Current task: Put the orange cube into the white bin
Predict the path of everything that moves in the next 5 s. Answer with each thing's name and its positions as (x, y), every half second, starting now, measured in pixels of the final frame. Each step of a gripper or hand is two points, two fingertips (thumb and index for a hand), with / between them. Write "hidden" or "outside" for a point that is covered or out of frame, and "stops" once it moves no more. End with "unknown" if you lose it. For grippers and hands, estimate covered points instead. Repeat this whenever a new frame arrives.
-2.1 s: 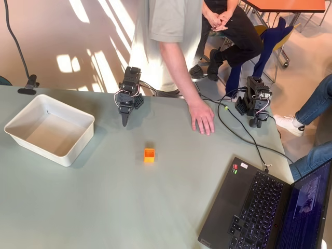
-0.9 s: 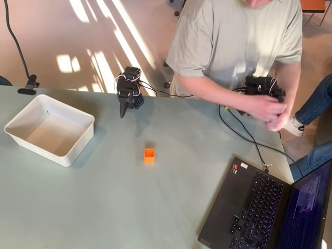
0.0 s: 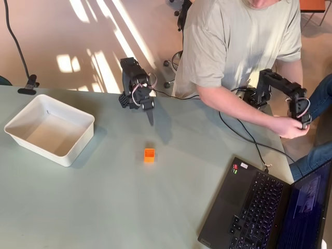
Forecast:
orange cube: (149, 155) (149, 155) (149, 155) (149, 155) (149, 155) (149, 155) (149, 154) (149, 151) (150, 149) (149, 147) (133, 126)
black robot gripper: (152, 126)/(151, 123) (151, 139)/(150, 135) (148, 153)/(148, 146) (148, 163)/(148, 149) (150, 165)/(149, 150) (150, 165)/(149, 150) (150, 162)/(150, 150) (151, 158)/(150, 150) (151, 156)/(151, 149) (150, 154)/(150, 148) (132, 132)/(133, 127)
hand on the left: (303, 126)/(309, 127) (300, 138)/(307, 140) (299, 149)/(307, 153) (297, 156)/(304, 160) (298, 158)/(304, 162) (297, 157)/(302, 162) (297, 156)/(301, 161) (295, 155)/(298, 159) (296, 153)/(299, 157) (300, 147)/(303, 151) (290, 118)/(299, 125)
hand on the right: (289, 114)/(290, 121) (284, 120)/(278, 123) (280, 128)/(274, 130) (280, 137)/(274, 133) (281, 139)/(275, 135) (281, 139)/(275, 135) (281, 140)/(275, 136) (282, 140)/(275, 136) (283, 139)/(276, 136) (285, 136)/(279, 133) outside

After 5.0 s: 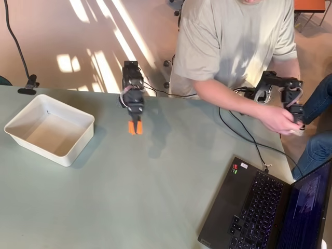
orange cube: (135, 128) (104, 121) (72, 115) (63, 144) (64, 148) stops
black robot gripper: (136, 134)/(136, 128) (99, 125)/(105, 123) (64, 118)/(75, 119) (50, 114)/(70, 118) (77, 97)/(90, 110) (102, 88)/(109, 103) (120, 94)/(123, 101) (118, 114)/(123, 119) (118, 124)/(123, 125) (121, 125)/(123, 125) (123, 126)/(123, 125)
hand on the left: (294, 119)/(302, 125) (263, 116)/(270, 125) (233, 114)/(240, 124) (230, 113)/(237, 124) (263, 93)/(271, 100) (285, 82)/(294, 86) (280, 92)/(290, 97) (268, 110)/(276, 117) (262, 119)/(269, 127) (259, 122)/(266, 128) (251, 122)/(259, 129)
hand on the right: outside outside (235, 120)/(226, 128) (238, 121)/(229, 129) (260, 111)/(254, 118) (274, 105)/(270, 113) (267, 112)/(263, 118) (265, 122)/(256, 128) (266, 122)/(257, 129) (266, 123)/(257, 129) (266, 121)/(260, 128)

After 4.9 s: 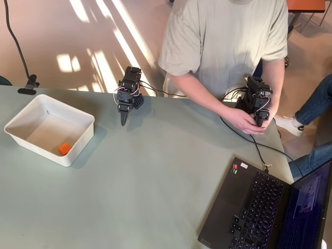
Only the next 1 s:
hand on the left: (256, 123)/(265, 129) (231, 114)/(237, 126) (220, 115)/(225, 130)
hand on the right: (265, 125)/(257, 130) (274, 109)/(271, 119) (234, 75)/(241, 81)

